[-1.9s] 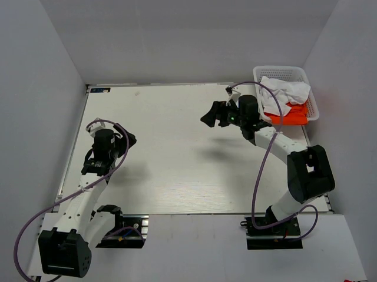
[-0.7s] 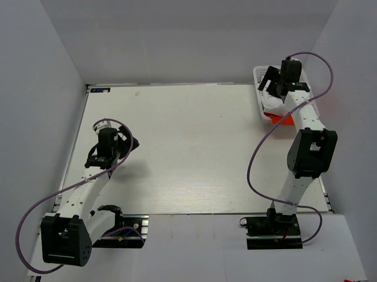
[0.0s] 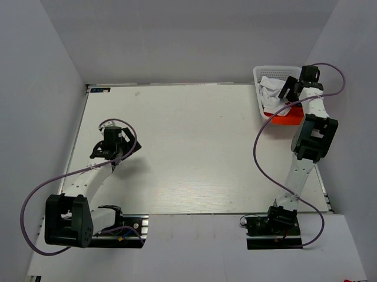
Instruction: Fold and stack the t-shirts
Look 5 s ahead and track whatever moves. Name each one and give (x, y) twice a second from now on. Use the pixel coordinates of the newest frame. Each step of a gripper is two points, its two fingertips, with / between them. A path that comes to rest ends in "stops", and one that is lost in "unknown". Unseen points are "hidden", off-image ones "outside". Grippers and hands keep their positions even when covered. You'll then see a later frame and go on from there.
white t-shirt: (283, 95) (283, 94) (282, 92) (285, 68) (260, 46) (194, 86) (183, 119) (180, 136) stops
orange t-shirt: (287, 113) (287, 113) (284, 113) (284, 93) (263, 76) (208, 113) (209, 135) (213, 146) stops
robot's left gripper: (123, 155)/(138, 145) (123, 154)/(139, 144) (123, 154)/(138, 144) (121, 149)/(136, 139) (120, 147)/(135, 136) (120, 146)/(135, 136) (122, 147)/(137, 137) (124, 147)/(139, 138) (132, 150)/(147, 142) stops
robot's right gripper: (282, 99)/(297, 105) (277, 107)/(291, 114) (281, 111)/(282, 111) (290, 71)/(293, 73) (275, 37)/(277, 37) (207, 81)/(209, 80) (197, 130)/(212, 127) (206, 113)/(223, 109) (221, 139)/(238, 133) (213, 149)/(228, 140) (210, 146)/(211, 146)

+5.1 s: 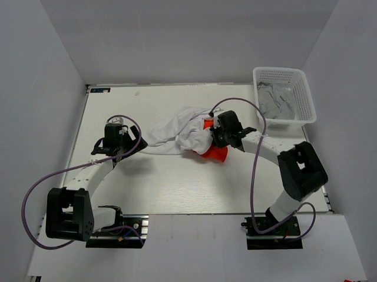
orange t-shirt: (212, 143) (218, 107) (232, 73) (256, 78) (275, 100) stops
robot's left gripper: (131, 152)/(147, 144) (132, 152)/(147, 144) (132, 150)/(147, 143) (132, 151)/(148, 144) (131, 151)/(147, 143) (133, 157)/(147, 148) (137, 155)/(148, 147) (144, 148)/(144, 148) (142, 148)/(142, 148) (141, 149)/(141, 149) (134, 140)/(134, 140)
robot's right gripper: (214, 142)/(216, 141) (224, 107)/(226, 106) (238, 72)/(240, 72) (279, 67)/(281, 67) (271, 86)/(289, 89) (209, 104)/(225, 100) (188, 143)/(203, 135) (170, 137)/(177, 122) (168, 144)/(171, 128) (170, 140)/(173, 131) (176, 120)/(176, 120)

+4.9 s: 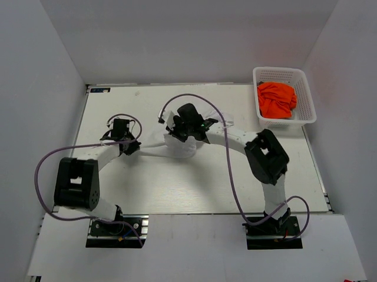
white t-shirt: (186, 132) (184, 119) (186, 106) (188, 118) (182, 148) (188, 154) (191, 150) (190, 146) (185, 140) (180, 134) (180, 134)
robot's left gripper: (138, 147)/(138, 147) (121, 120)/(121, 120) (92, 88)/(92, 88) (40, 98)/(40, 98) (91, 83)/(91, 83) (120, 124)/(133, 113) (125, 128)/(138, 118) (143, 127)/(156, 119) (134, 116)/(147, 107) (123, 123)/(137, 113) (115, 171)/(128, 157)
robot's right gripper: (173, 135)/(173, 135) (218, 87)/(218, 87) (269, 57)/(269, 57) (328, 51)/(328, 51) (259, 49)/(259, 49) (219, 97)/(230, 94) (215, 106)/(232, 104) (219, 131)/(236, 132) (209, 120)/(225, 120) (207, 116)/(223, 114) (208, 121)/(224, 120)

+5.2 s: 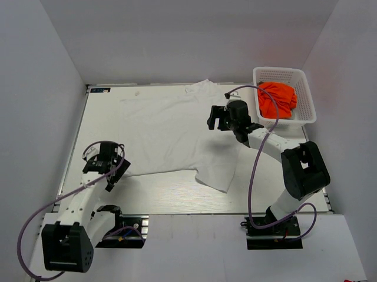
white t-shirt: (180, 134) (180, 134) (180, 134) (180, 134) (180, 134) (180, 132) (178, 124) (178, 120) (178, 120) (178, 120) (181, 131)
robot's left gripper: (113, 184)/(125, 168) (120, 180)/(123, 176) (122, 176)/(122, 176) (121, 166)/(121, 166) (122, 168)/(122, 168) (123, 165)/(123, 165) (122, 147)/(122, 147) (119, 137)/(123, 132) (114, 133)/(125, 120) (130, 140)/(142, 128) (129, 155)/(141, 143)
robot's right gripper: (208, 121)/(224, 121) (207, 122)/(223, 122) (212, 136)/(229, 135) (212, 188)/(227, 181) (221, 189)/(224, 188) (218, 161)/(218, 161) (215, 123)/(215, 123) (211, 108)/(211, 108) (206, 113)/(222, 112) (207, 123)/(222, 125) (214, 147)/(229, 150)

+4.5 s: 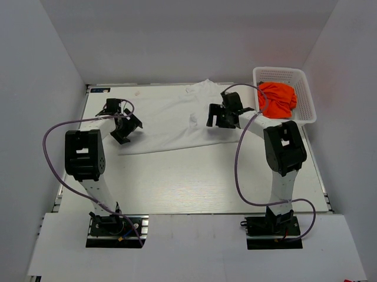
white t-shirt: (178, 120) (181, 131) (184, 142) stops
robot's left gripper: (130, 140)/(142, 128) (128, 157)/(141, 145) (114, 138)/(127, 125) (116, 129)/(126, 119) (118, 124)/(126, 117) (124, 118)/(124, 118) (125, 117)/(125, 117) (127, 117)/(127, 117) (127, 119)/(127, 119) (126, 118)/(126, 118) (120, 123)/(120, 123)
robot's right gripper: (207, 125)/(223, 126) (214, 149)/(229, 151) (207, 130)/(223, 131) (211, 113)/(227, 114) (214, 107)/(229, 108) (210, 98)/(224, 98) (208, 95)/(221, 94) (207, 97)/(217, 95) (212, 100)/(212, 100) (215, 97)/(215, 97) (219, 106)/(219, 106)

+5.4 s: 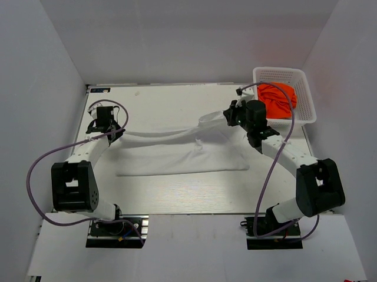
white t-shirt: (185, 148) (185, 152) (183, 154) (183, 154) (179, 153) (174, 149) (177, 142) (184, 139) stops
robot's left gripper: (119, 133)/(119, 133) (115, 136)/(115, 136) (115, 164)/(118, 160) (113, 153)/(124, 137) (130, 160)/(143, 147) (140, 176)/(155, 165) (179, 174)/(193, 165) (189, 179)/(207, 174) (172, 177)/(192, 174) (142, 172)/(160, 165) (151, 182)/(167, 178)
robot's right gripper: (225, 112)/(225, 112) (227, 119)/(227, 119) (224, 154)/(233, 154) (214, 147)/(228, 146) (206, 157)/(219, 160) (199, 128)/(212, 132) (180, 109)/(192, 109) (182, 107)/(196, 106) (186, 107)/(200, 104) (204, 139)/(221, 135) (194, 187)/(207, 177)

